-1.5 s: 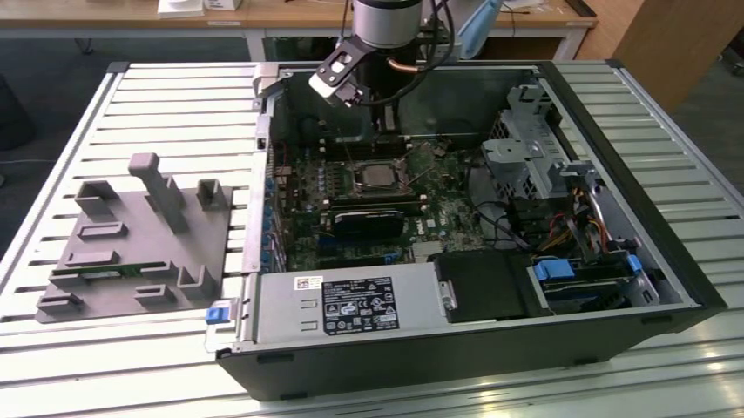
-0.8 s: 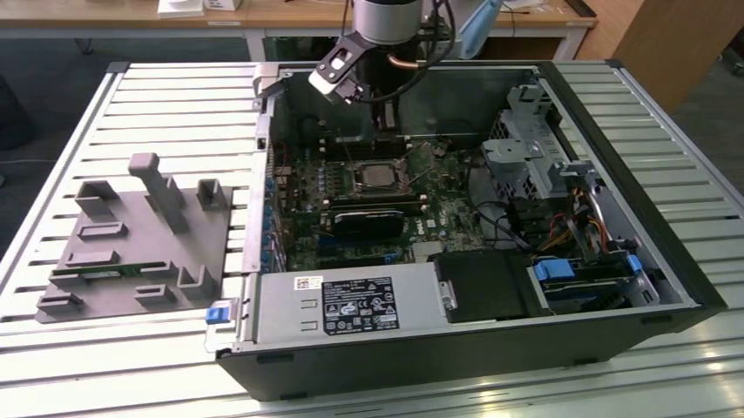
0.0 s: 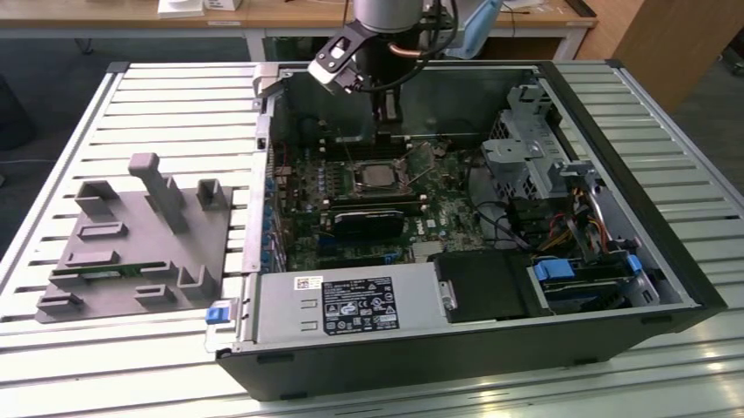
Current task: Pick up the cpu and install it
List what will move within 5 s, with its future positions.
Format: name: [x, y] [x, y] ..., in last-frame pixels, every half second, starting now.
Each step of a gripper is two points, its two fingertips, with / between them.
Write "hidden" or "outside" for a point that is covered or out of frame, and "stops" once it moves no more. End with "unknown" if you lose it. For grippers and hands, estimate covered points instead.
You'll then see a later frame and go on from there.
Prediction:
gripper: [382, 159]/[382, 158] [382, 156]/[382, 155] [382, 153]/[382, 153] [383, 153]/[383, 152] [391, 152]/[391, 152] [399, 151]/[399, 151] [405, 151]/[405, 150] [409, 150]/[409, 150] stops

